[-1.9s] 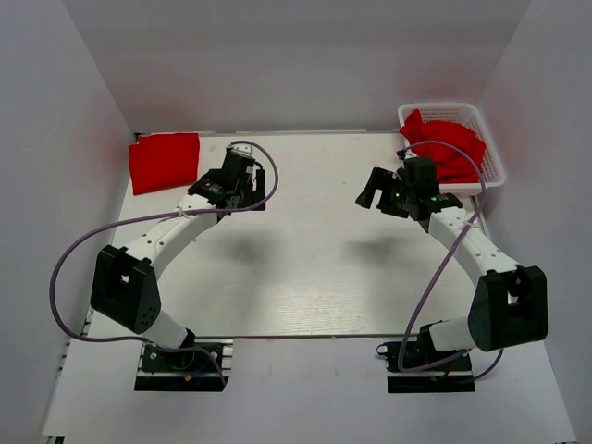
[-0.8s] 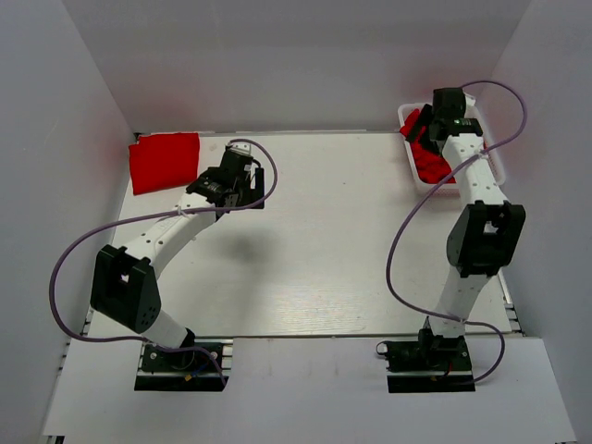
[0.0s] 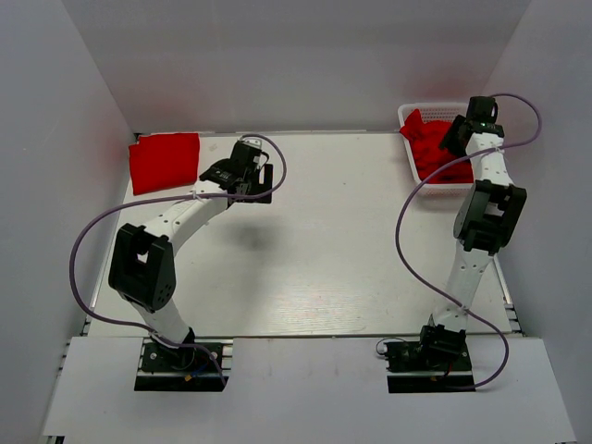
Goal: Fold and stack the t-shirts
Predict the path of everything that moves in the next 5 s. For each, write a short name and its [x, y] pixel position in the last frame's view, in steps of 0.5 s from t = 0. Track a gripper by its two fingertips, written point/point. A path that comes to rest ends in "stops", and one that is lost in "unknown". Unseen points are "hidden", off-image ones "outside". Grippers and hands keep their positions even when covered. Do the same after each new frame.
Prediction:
red t-shirt: [445, 150] [445, 150] [455, 126] [443, 96] [375, 129] [331, 225] [321, 246] stops
robot's left gripper: [235, 194]/[264, 196] [235, 194]/[264, 196] [236, 189]/[266, 190] [233, 189]/[262, 189] [221, 179]/[251, 177] [206, 198]/[237, 194] [214, 208]/[244, 205] [232, 220]/[260, 223] [256, 244]/[278, 253] [269, 249]/[276, 252] [272, 244]/[272, 244]
robot's right gripper: [444, 150]/[458, 157] [458, 141]/[458, 141] [501, 42]/[501, 42] outside outside [320, 220]/[321, 220] [325, 205]/[347, 200] [351, 188]/[379, 189] [376, 199]/[405, 207] [378, 204]/[406, 212] [377, 208]/[404, 216]

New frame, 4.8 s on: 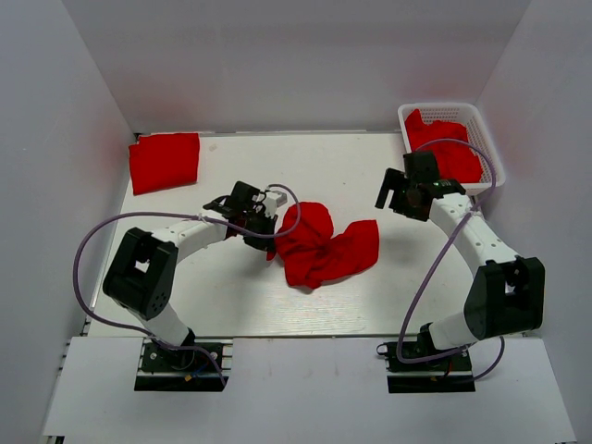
red t-shirt: [321, 246] [320, 245] [319, 245] [318, 244] [314, 231] [321, 157] [317, 159] [307, 194] [298, 204] [296, 198] [296, 197]
robot's left gripper: [275, 249]/[275, 249] [264, 225]/[264, 225] [262, 225]/[262, 225] [260, 226]/[260, 226] [243, 190]/[243, 190] [170, 98]/[170, 98] [92, 68]/[92, 68] [134, 77]/[134, 77] [188, 173]/[188, 173] [192, 151]/[192, 151] [173, 143]/[198, 139]
robot's right gripper: [379, 206]/[407, 214] [373, 220]/[395, 226] [365, 225]/[386, 230] [371, 226]/[379, 228] [384, 194]/[384, 194] [484, 89]/[484, 89] [584, 53]/[584, 53] [498, 68]/[498, 68] [395, 138]/[395, 138] [393, 118]/[393, 118] [381, 121]/[406, 121]

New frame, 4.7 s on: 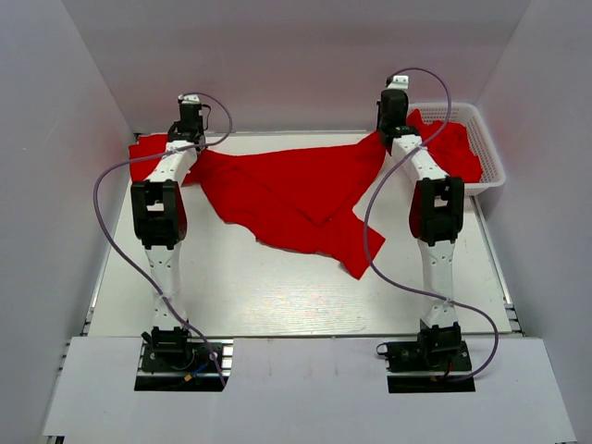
red t-shirt: [296, 197] [296, 197] [296, 197] [296, 197] [307, 211] [319, 227] [323, 232] stops
robot's left gripper: [190, 145]/[190, 145] [173, 142]/[199, 138] [200, 143]/[227, 141] [243, 211]/[267, 210] [259, 228]/[284, 229] [273, 265]/[298, 270] [210, 201]/[239, 197] [189, 208]/[211, 204] [196, 206]/[211, 204] [202, 206]/[202, 206] [200, 203]/[200, 203]
robot's right gripper: [392, 120]/[392, 120] [379, 120]/[405, 121] [363, 133]/[392, 131] [345, 220]/[371, 218] [345, 236]/[371, 236] [378, 259]/[406, 264] [375, 234]/[405, 238] [367, 237]/[395, 239] [366, 237]/[395, 240] [360, 239]/[387, 242] [351, 248]/[369, 249]

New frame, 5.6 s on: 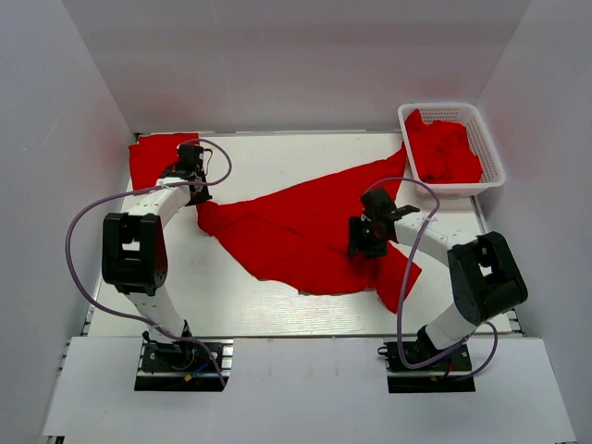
red t-shirt: [323, 232] [323, 232] [322, 231] [336, 170] [334, 134] [293, 177] [262, 245] [286, 260] [294, 231] [294, 233] [296, 240]
robot's left gripper: [198, 202]/[198, 202] [199, 202]/[199, 202] [197, 197]/[197, 197] [163, 104]/[163, 104] [84, 35]/[84, 35] outside [54, 35]/[54, 35] [203, 134]/[203, 134] [219, 132]/[219, 132] [217, 163]/[217, 163] [215, 193]/[215, 193]
robot's right gripper: [348, 256]/[365, 257] [355, 255]/[355, 255] [361, 223]/[361, 223] [427, 110]/[427, 110] [563, 30]/[563, 30] outside [456, 134]/[456, 134] [382, 166]/[382, 166] [381, 140]/[381, 140] [388, 152]/[388, 152] [395, 151]/[395, 151]

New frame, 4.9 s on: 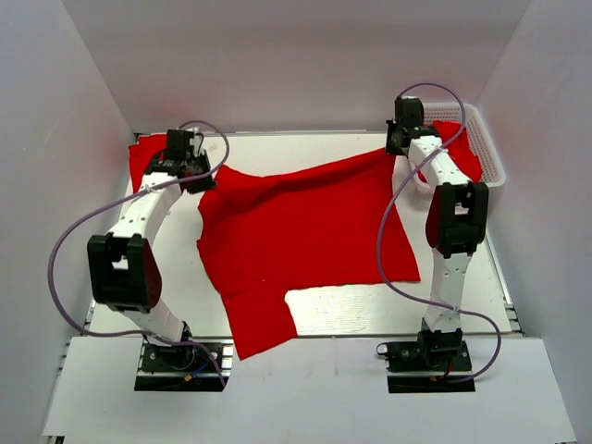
red t-shirt: [296, 239] [297, 244] [296, 251] [296, 252] [296, 252] [296, 251] [288, 246] [279, 241] [279, 241] [279, 241] [280, 228]
robot's left gripper: [214, 187]/[214, 187] [220, 215]/[220, 215] [225, 261]/[225, 261] [210, 243]/[236, 231] [217, 205]/[232, 200] [223, 200]/[223, 200] [215, 181]/[215, 181] [202, 174]/[202, 174] [185, 172]/[210, 164] [211, 200]/[235, 193] [219, 192]/[242, 186]
robot's right gripper: [394, 151]/[394, 151] [398, 159]/[398, 159] [398, 182]/[398, 182] [385, 180]/[407, 180] [370, 172]/[391, 171] [360, 181]/[381, 182] [358, 183]/[379, 186] [357, 179]/[378, 183] [353, 179]/[376, 181] [335, 173]/[358, 173] [342, 177]/[365, 181]

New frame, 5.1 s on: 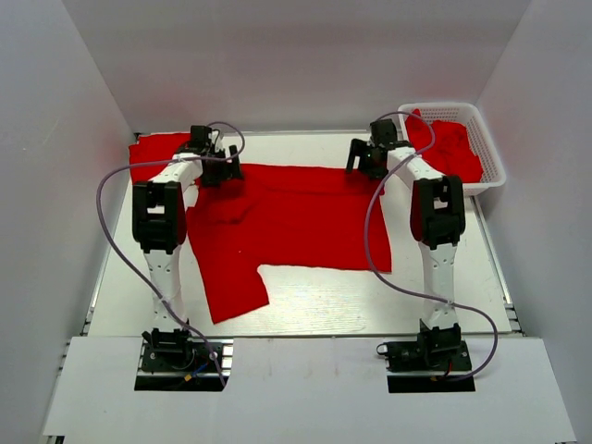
red t-shirt: [280, 226] [285, 206] [285, 206] [285, 206] [285, 206] [285, 206] [285, 206] [285, 206] [285, 206] [289, 209] [298, 214]
robot's left gripper: [221, 185]/[244, 180] [231, 169]/[252, 166] [215, 167]/[240, 164] [199, 273]/[227, 263] [202, 295]/[229, 282] [205, 292]/[222, 285] [223, 282]/[223, 282] [222, 283]/[222, 283] [222, 282]/[222, 282] [223, 274]/[223, 274] [233, 251]/[233, 251]
robot's right gripper: [347, 173]/[370, 178] [359, 163]/[382, 168] [361, 153]/[388, 153] [371, 225]/[399, 228] [375, 228]/[403, 234] [376, 230]/[404, 238] [381, 236]/[410, 244] [373, 240]/[401, 249] [371, 245]/[391, 253] [384, 254]/[384, 254] [389, 253]/[389, 253]

